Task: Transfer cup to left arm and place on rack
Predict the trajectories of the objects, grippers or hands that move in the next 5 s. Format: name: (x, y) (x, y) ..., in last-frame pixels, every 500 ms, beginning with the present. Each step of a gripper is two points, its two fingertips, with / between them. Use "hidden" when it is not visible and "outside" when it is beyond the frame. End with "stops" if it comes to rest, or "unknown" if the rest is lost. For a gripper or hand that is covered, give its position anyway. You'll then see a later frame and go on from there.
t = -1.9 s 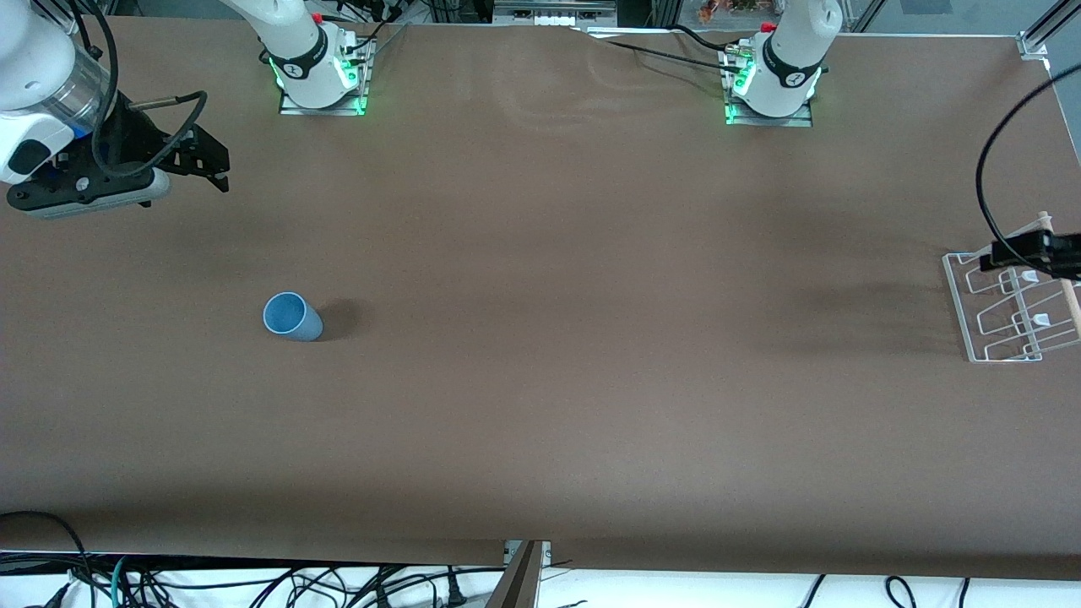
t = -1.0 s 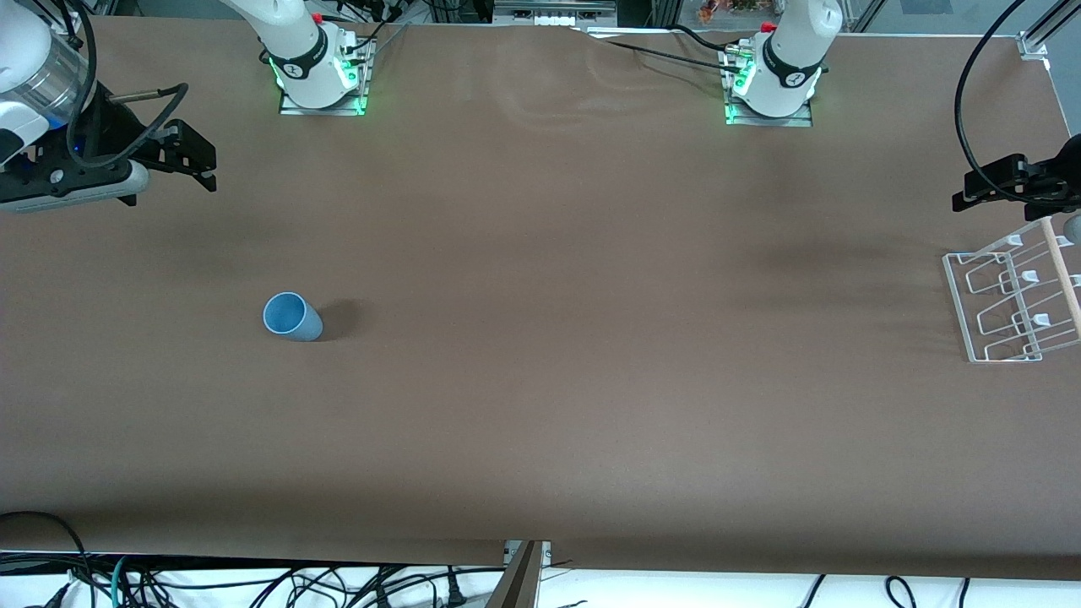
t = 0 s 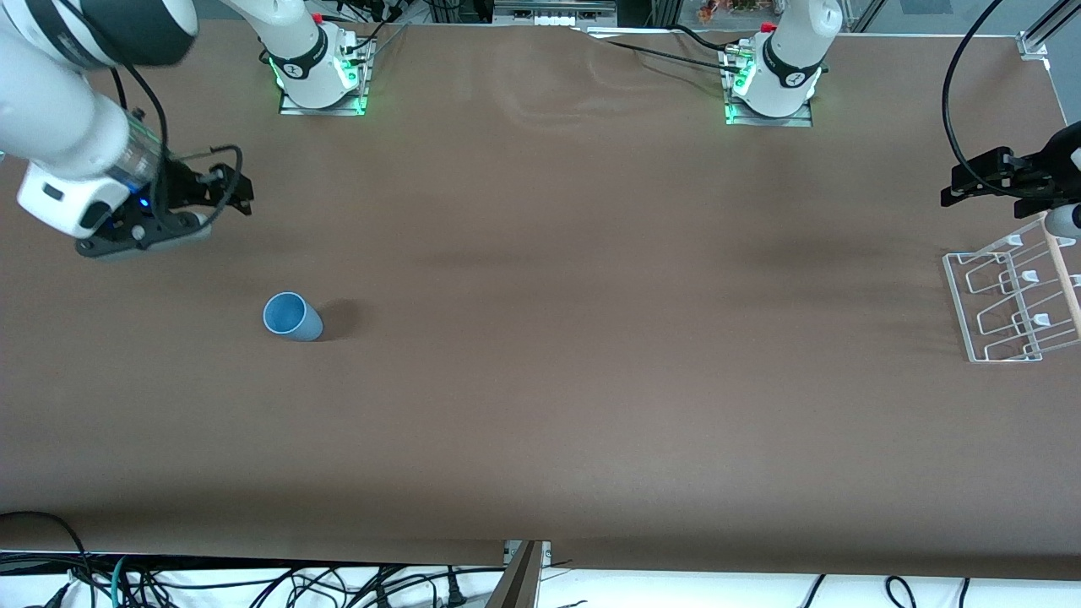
blue plastic cup: (292, 316) (293, 316) (294, 317) (314, 314) (352, 307) (389, 300) (465, 294) (576, 287) (638, 284) (649, 284) (648, 286)
robot's left gripper: (944, 198)/(1013, 208) (947, 203)/(1014, 211) (919, 202)/(984, 215) (898, 204)/(943, 248) (878, 226)/(906, 280) (839, 233)/(857, 290) (785, 246)/(800, 304) (724, 261)/(737, 317) (693, 269)/(704, 327) (659, 264)/(667, 321) (653, 264)/(659, 320)
robot's right gripper: (184, 228)/(246, 213) (200, 282)/(254, 267) (231, 319)/(279, 306) (243, 331)/(288, 318) (274, 332)/(286, 329) (339, 316)/(341, 315) (459, 274)/(461, 274) (597, 258)/(599, 260) (630, 267)/(630, 270) (640, 266)/(640, 268) (640, 266)/(641, 269)

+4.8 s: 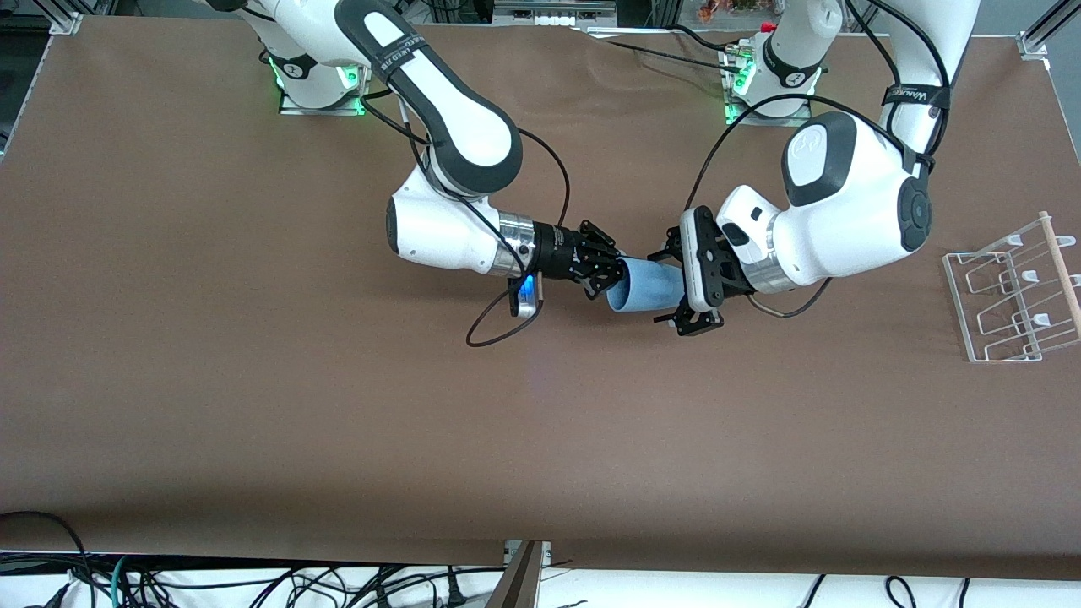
blue plastic cup: (649, 285) (648, 287) (647, 288) (652, 290) (701, 300) (844, 306) (964, 304) hidden hidden hidden hidden
robot's left gripper: (651, 263)/(657, 319) (656, 266)/(661, 320) (655, 273)/(659, 314) (655, 273)/(659, 315) (707, 281)/(713, 322) (863, 297)/(875, 337) (1022, 267)/(1039, 306) outside outside outside outside
robot's right gripper: (640, 266)/(640, 269) (640, 266)/(640, 269) (638, 269)/(639, 272) (632, 262)/(638, 291) (587, 266)/(603, 310) (489, 235)/(515, 268) (343, 181)/(385, 195) (221, 195)/(279, 188) (178, 202)/(243, 191) (163, 196)/(230, 185) (153, 203)/(223, 192)

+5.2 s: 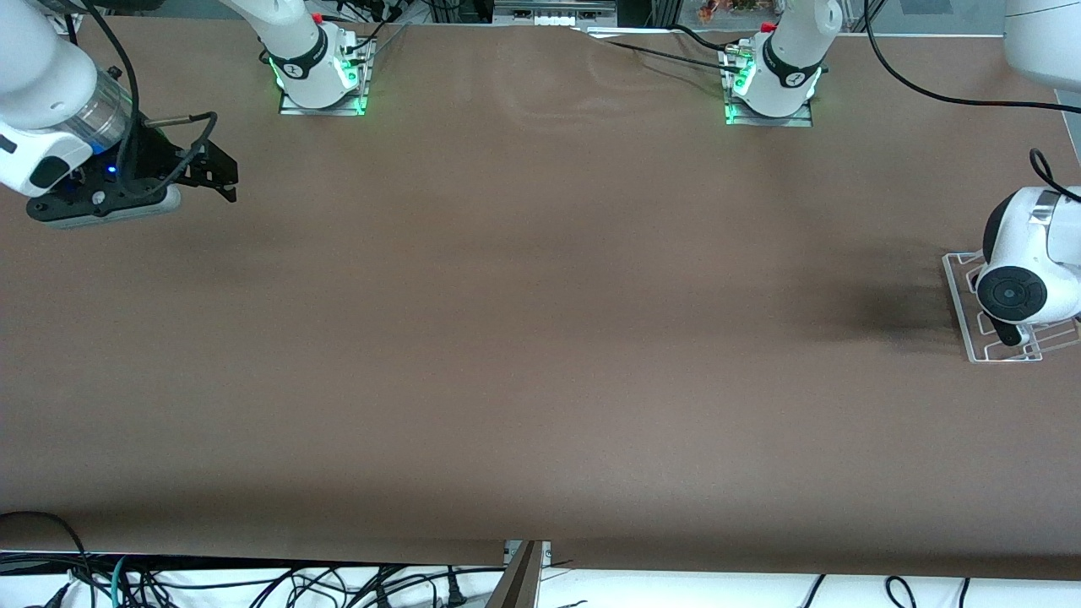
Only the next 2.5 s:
robot's left gripper: outside (1073, 266)/outside (1074, 265)/outside (1071, 278)/outside (1069, 280)/outside (991, 265)/(1070, 285)

